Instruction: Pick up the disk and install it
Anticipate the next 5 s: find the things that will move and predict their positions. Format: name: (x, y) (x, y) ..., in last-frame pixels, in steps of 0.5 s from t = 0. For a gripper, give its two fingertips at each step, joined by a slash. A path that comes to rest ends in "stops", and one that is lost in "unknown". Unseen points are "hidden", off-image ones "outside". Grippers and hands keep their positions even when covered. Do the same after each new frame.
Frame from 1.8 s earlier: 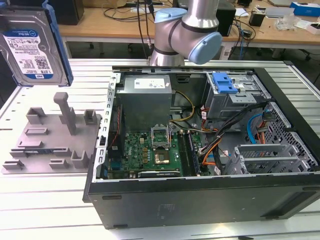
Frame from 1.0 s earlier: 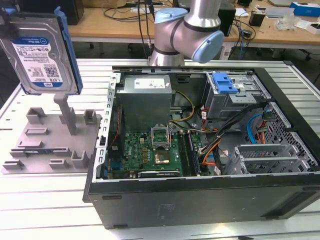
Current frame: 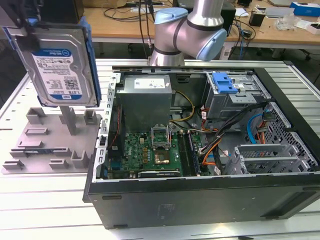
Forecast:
hard disk in blue caddy: (57, 65) (70, 71) (87, 77) (107, 82) (127, 86) (151, 91) (174, 94) (198, 97) (204, 97) (210, 97) (216, 97)
gripper: (41, 58)/(36, 68) (55, 63)/(51, 74) (73, 68)/(69, 78) (89, 71)/(87, 82) (111, 74)/(109, 86) (133, 78)/(133, 89) (153, 80)/(155, 92) (181, 80)/(184, 92) (201, 79)/(205, 91) stops

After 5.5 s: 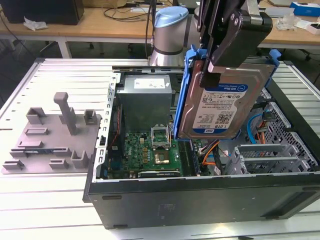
hard disk in blue caddy: (222, 97) (222, 97) (223, 96) (223, 96) (223, 95) (223, 95) (223, 95) (224, 95) (225, 96) (227, 97) (232, 98)
gripper: (203, 79)/(208, 91) (203, 79)/(208, 91) (203, 78)/(208, 90) (203, 78)/(209, 90) (204, 79)/(211, 91) (204, 78)/(211, 90) (204, 78)/(210, 90) (204, 78)/(210, 90) (205, 78)/(211, 90) (206, 79)/(211, 92) (211, 80)/(216, 92)

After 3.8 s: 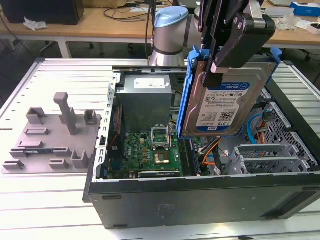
hard disk in blue caddy: (224, 95) (226, 96) (229, 97) (237, 98) (246, 98) (258, 98) (271, 98) (279, 99) (286, 99) (292, 99) (298, 100)
gripper: (205, 78)/(210, 90) (206, 79)/(211, 91) (208, 80)/(213, 92) (217, 79)/(222, 91) (226, 79)/(231, 91) (238, 78)/(244, 90) (255, 77)/(263, 89) (269, 77)/(277, 88) (279, 76)/(288, 88) (283, 76)/(292, 88) (283, 76)/(292, 88)

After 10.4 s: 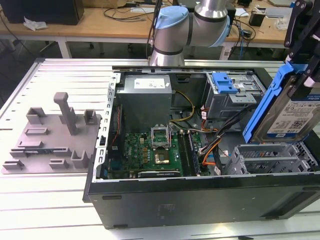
hard disk in blue caddy: (298, 106) (298, 107) (298, 108) (298, 109) (297, 112) (296, 113) (295, 114) (294, 115) (293, 116) (292, 118) (292, 119)
gripper: (284, 83)/(293, 94) (284, 84)/(293, 96) (284, 85)/(294, 97) (284, 87)/(294, 99) (283, 89)/(293, 101) (283, 91)/(292, 103) (282, 92)/(291, 104) (281, 93)/(291, 105) (280, 95)/(290, 107) (280, 96)/(289, 108) (279, 97)/(288, 109)

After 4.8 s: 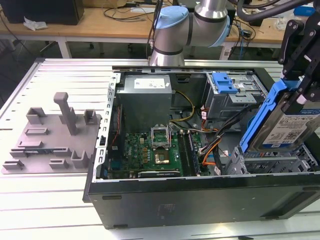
hard disk in blue caddy: (292, 119) (291, 120) (290, 121) (290, 122) (288, 124) (286, 129) (283, 134) (266, 156) (259, 165) stops
gripper: (280, 97)/(289, 109) (279, 98)/(288, 110) (279, 99)/(288, 111) (278, 101)/(287, 113) (277, 103)/(286, 115) (276, 106)/(284, 118) (273, 111)/(281, 123) (271, 116)/(279, 128) stops

